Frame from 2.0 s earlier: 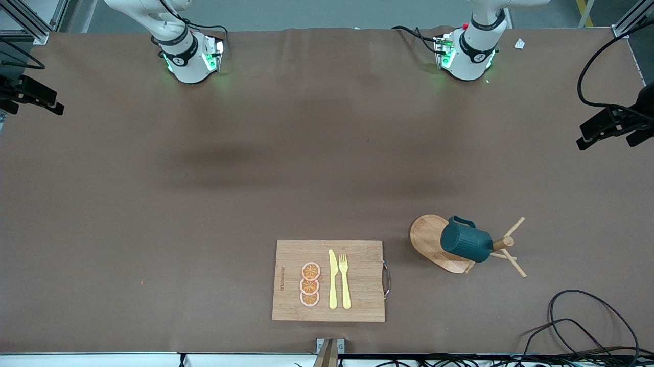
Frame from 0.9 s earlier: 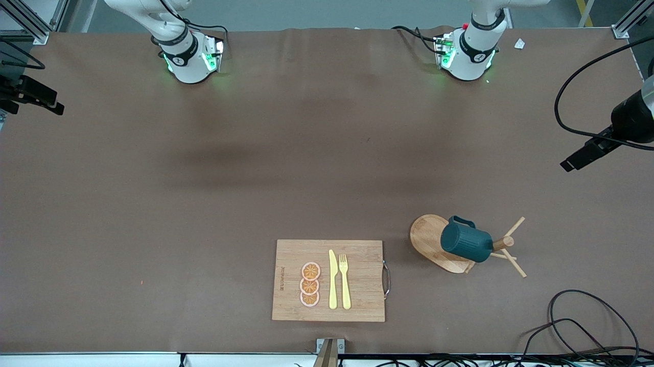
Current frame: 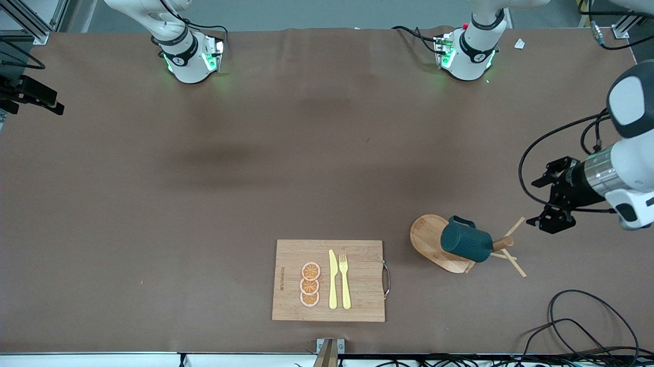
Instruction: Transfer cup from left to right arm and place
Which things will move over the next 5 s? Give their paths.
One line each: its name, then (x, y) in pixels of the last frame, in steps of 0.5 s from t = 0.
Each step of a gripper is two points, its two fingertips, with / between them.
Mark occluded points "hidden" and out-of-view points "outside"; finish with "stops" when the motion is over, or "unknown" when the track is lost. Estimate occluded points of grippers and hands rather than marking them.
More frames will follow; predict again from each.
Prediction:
dark teal mug: (467, 240) (467, 240) (467, 240) (465, 244) (464, 247) (459, 247) (442, 243) (415, 236) (356, 204) (310, 184) (283, 175)
robot's left gripper: (530, 222)/(535, 186) (505, 243)/(508, 208) (485, 260)/(486, 227) (475, 266)/(476, 233) (469, 269)/(469, 237) (463, 267)/(464, 239) (447, 264)/(449, 236) (424, 259)/(425, 229) (363, 227)/(371, 201) (298, 193)/(318, 177) (265, 179)/(292, 176)

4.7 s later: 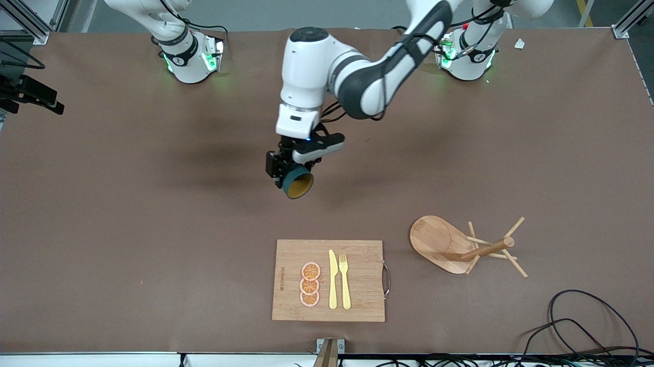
dark teal mug: (296, 180) (271, 170) (260, 167) (263, 173) (270, 174) (276, 173) stops
robot's left gripper: (278, 185)/(303, 177) (256, 172)/(284, 174) (240, 162)/(266, 169) (250, 177)/(274, 183) (256, 174)/(280, 179) (267, 176)/(289, 180) (267, 175)/(290, 180) (261, 170)/(287, 175) (257, 168)/(284, 173) (253, 164)/(281, 168) (251, 162)/(282, 163)
robot's right gripper: (19, 110)/(61, 111) (19, 110)/(61, 111) (16, 109)/(58, 110) (14, 109)/(57, 110) (21, 117)/(63, 118) (29, 133)/(69, 135) (40, 155)/(79, 156) (74, 166)/(109, 172) (102, 177)/(135, 184) (103, 183)/(135, 190) (115, 179)/(144, 195)

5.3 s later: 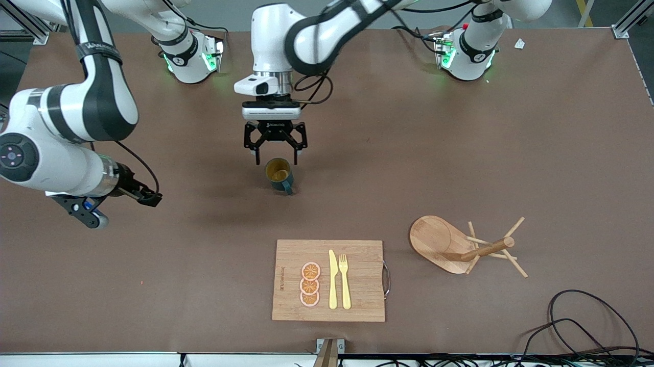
dark teal mug: (280, 174) (280, 174) (280, 174) (280, 174) (280, 174) (280, 174) (280, 174) (279, 174) (257, 169) (210, 169) (155, 174)
robot's left gripper: (260, 164)/(294, 164) (311, 183)/(352, 186) (386, 182)/(428, 186) (480, 179)/(523, 185) (530, 166)/(572, 165) (536, 155)/(579, 152) (543, 156)/(586, 154) (555, 158)/(599, 155) stops
robot's right gripper: (132, 177)/(158, 197) (177, 174)/(195, 200) (221, 165)/(232, 193) (252, 155)/(260, 182) (261, 149)/(270, 174) (269, 148)/(277, 170) (272, 158)/(274, 162) (271, 159)/(272, 161) (243, 161)/(245, 162) (193, 170)/(195, 170) (131, 182)/(132, 181)

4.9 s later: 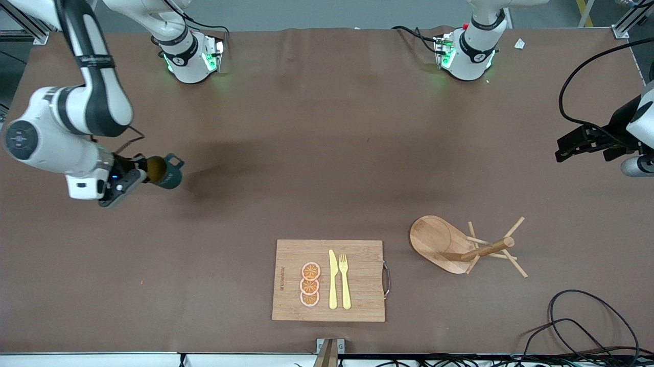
dark teal mug: (163, 172) (129, 181) (120, 190) (117, 201) (125, 204) (134, 205) stops
robot's right gripper: (145, 180)/(146, 178) (111, 191)/(112, 190) (110, 199)/(110, 198) (111, 206)/(110, 205) (124, 207)/(123, 206) (136, 207)/(134, 207) (135, 208)/(131, 206) (139, 211)/(117, 201) (126, 211)/(101, 198) (118, 208)/(101, 187) (105, 211)/(98, 183)

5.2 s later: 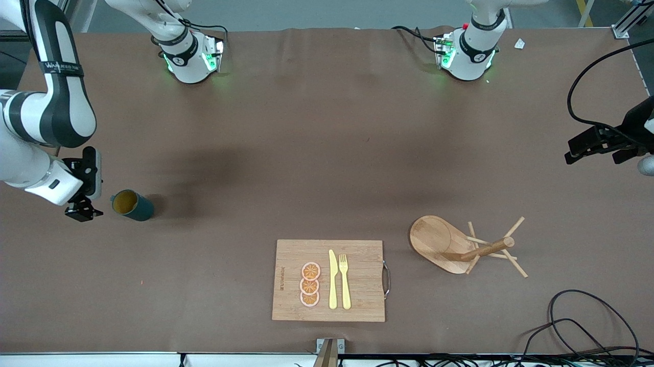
robot's right gripper: (98, 213)/(98, 183) (87, 210)/(103, 180) (78, 195)/(106, 172) (66, 171)/(102, 162) (47, 156)/(85, 155) (25, 137)/(65, 138) (27, 117)/(67, 120) (35, 119)/(75, 122) (35, 120)/(75, 122) (31, 121)/(71, 123) (22, 119)/(63, 122)

